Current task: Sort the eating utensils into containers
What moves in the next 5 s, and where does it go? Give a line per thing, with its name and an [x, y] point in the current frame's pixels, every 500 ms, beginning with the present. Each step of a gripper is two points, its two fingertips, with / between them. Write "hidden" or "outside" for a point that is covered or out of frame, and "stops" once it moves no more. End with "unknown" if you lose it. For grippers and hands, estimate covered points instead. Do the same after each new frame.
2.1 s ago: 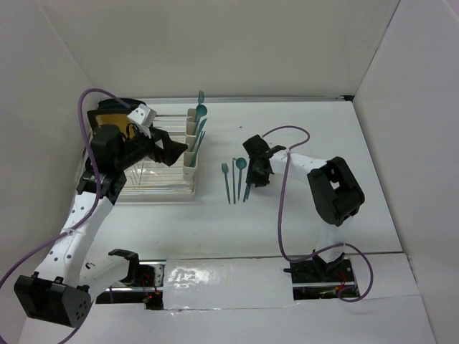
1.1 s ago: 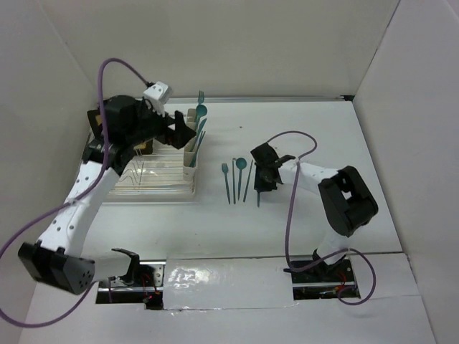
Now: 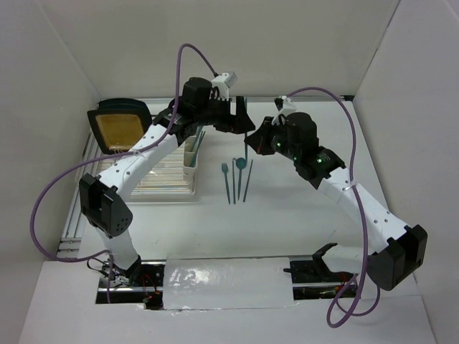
teal plastic knife: [246, 129] [245, 124] [209, 99] [191, 106] [196, 125] [193, 132] [188, 133] stops
teal chopstick: [248, 181] [248, 181] [248, 181] [248, 181] [248, 181] [248, 181] [248, 181] [248, 181] [248, 181] [247, 179] [252, 189]
robot's left gripper: [239, 124]/[255, 127] [255, 122]/[255, 122] [209, 79]/[210, 79] [204, 107]/[204, 107] [206, 117]/[206, 117] [203, 127]/[205, 129] [192, 116]/[206, 126] [171, 96]/[191, 105] [158, 98]/[181, 109] [157, 106]/[179, 119] [178, 103]/[200, 112]
robot's right gripper: [247, 138]/[247, 138] [242, 136]/[250, 136] [252, 124]/[275, 126] [255, 145]/[279, 151] [254, 153]/[277, 161] [250, 161]/[270, 168] [246, 164]/[261, 168] [245, 177]/[253, 178] [245, 183]/[251, 184] [248, 183]/[248, 183] [255, 194]/[255, 194]

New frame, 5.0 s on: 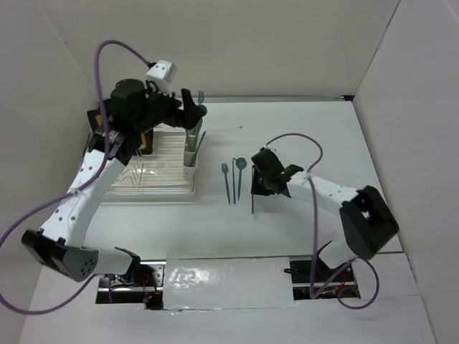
teal chopstick: [252, 189] [246, 162] [246, 152] [242, 140] [214, 117] [191, 127] [192, 141] [194, 147] stops
teal plastic fork: [227, 183] [227, 183] [227, 183] [227, 183] [227, 183] [227, 183] [227, 183] [227, 183] [227, 183] [227, 183] [236, 184]
robot's left gripper: [183, 104]/[205, 111] [226, 125]/[248, 127] [236, 134]/[255, 135] [252, 133]/[252, 133] [223, 93]/[223, 93] [204, 118]/[204, 118] [201, 128]/[201, 128] [198, 133]/[204, 142] [175, 110]/[191, 128] [156, 120]/[176, 138] [156, 126]/[175, 145]
robot's right gripper: [253, 191]/[253, 191] [246, 167]/[246, 167] [247, 152]/[247, 152] [245, 149]/[248, 149] [253, 129]/[274, 134] [249, 147]/[270, 152] [240, 165]/[260, 167] [230, 170]/[246, 168] [219, 171]/[230, 169] [223, 179]/[231, 178] [232, 178]/[232, 178]

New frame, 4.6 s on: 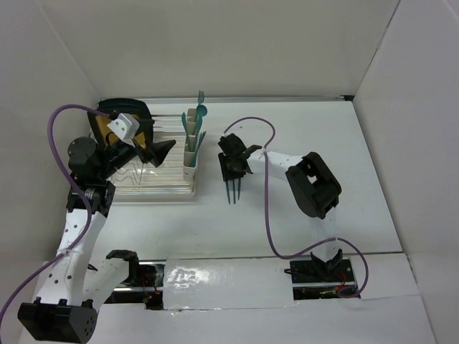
teal plastic fork: [227, 183] [239, 184] [241, 170] [238, 154] [225, 159] [202, 170] stops
teal chopstick: [234, 181] [242, 182] [246, 182] stops
robot's left gripper: [155, 121]/[175, 139] [157, 127]/[176, 147] [182, 132]/[197, 142] [217, 115]/[234, 116] [235, 122]/[249, 122] [242, 116]/[242, 116] [203, 87]/[209, 88] [158, 101]/[169, 102] [152, 106]/[165, 107] stops
robot's right gripper: [224, 179]/[231, 178] [233, 178]/[233, 178] [236, 162]/[236, 162] [238, 144]/[238, 144] [237, 134]/[237, 134] [238, 128]/[240, 128] [244, 147]/[251, 147] [219, 171]/[228, 170] [203, 172]/[210, 171] [201, 174]/[206, 173] [200, 177]/[200, 176]

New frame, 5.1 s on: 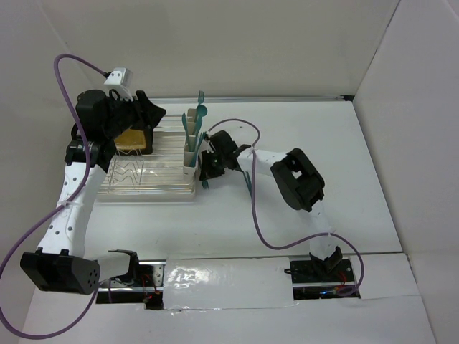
teal plastic fork: [202, 171] [213, 169] [219, 167] [222, 166] stops
teal plastic spoon: [248, 177] [248, 177] [249, 177] [250, 176] [250, 176] [250, 176] [250, 176] [260, 173] [262, 172] stops
teal chopstick: [247, 182] [247, 182] [248, 182] [249, 181] [249, 181] [249, 181] [249, 181] [258, 180] stops
robot's left gripper: [152, 108]/[165, 109] [151, 108]/[164, 109] [155, 108]/[167, 110] [158, 110]/[170, 113] [157, 110]/[170, 114] [158, 112]/[171, 116] [158, 112]/[171, 116] [158, 111]/[171, 116] [162, 113]/[175, 119] stops
robot's right gripper: [200, 179]/[200, 179] [215, 176]/[215, 176] [245, 184]/[245, 184] [227, 151]/[227, 151] [225, 160]/[225, 160] [228, 169]/[228, 170] [231, 169]/[232, 169] [259, 166]/[260, 166] [236, 161]/[242, 161] [229, 156]/[234, 154] [223, 164]/[228, 161]

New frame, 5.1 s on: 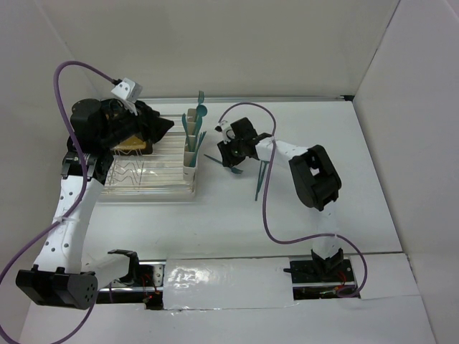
teal plastic fork: [224, 164] [227, 161] [227, 161] [235, 152] [240, 153] [243, 157] [245, 161] hidden [247, 164] [235, 105] [193, 71]
robot's left gripper: [160, 113]/[174, 121] [160, 114]/[175, 123] [161, 114]/[177, 124] [189, 115]/[197, 140] [228, 136]/[225, 161] [243, 147]/[239, 167] [250, 148]/[247, 158] [249, 157]/[249, 159] [250, 164]/[249, 165] [237, 91]/[238, 92] [201, 78]/[202, 79]
robot's right gripper: [224, 165]/[229, 161] [228, 166]/[233, 163] [230, 165]/[230, 164] [238, 157]/[238, 157] [243, 157]/[244, 157] [246, 161]/[246, 160] [249, 163]/[249, 163] [251, 163]/[253, 162] [258, 124]/[281, 122] [284, 114]/[309, 123] [276, 128]/[299, 135]

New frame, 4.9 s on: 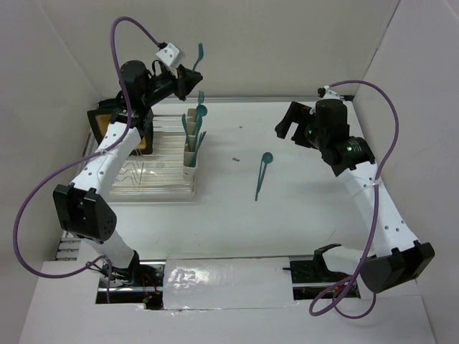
teal plastic fork: [194, 70] [189, 79] [192, 89] [193, 93] [195, 103] [197, 111] stops
teal plastic spoon: [263, 171] [263, 171] [263, 171] [263, 171] [263, 171] [263, 171] [263, 171] [263, 171] [264, 171] [264, 163] [263, 145]
robot's left gripper: [202, 75]/[203, 76] [198, 82]/[199, 83] [199, 91]/[200, 92] [201, 95]/[202, 96] [201, 95]/[203, 98] [196, 89]/[202, 96] [172, 46]/[189, 59] [151, 70]/[173, 85] [145, 85]/[169, 100] [144, 87]/[168, 102] [164, 102]/[182, 115]
robot's right gripper: [277, 127]/[302, 135] [268, 129]/[291, 135] [264, 129]/[286, 134] [261, 126]/[284, 132] [260, 126]/[282, 131] [259, 127]/[281, 132] [259, 159]/[278, 165] [264, 164]/[274, 167] [264, 168]/[273, 170] [268, 165]/[271, 166] [272, 162]/[272, 162]

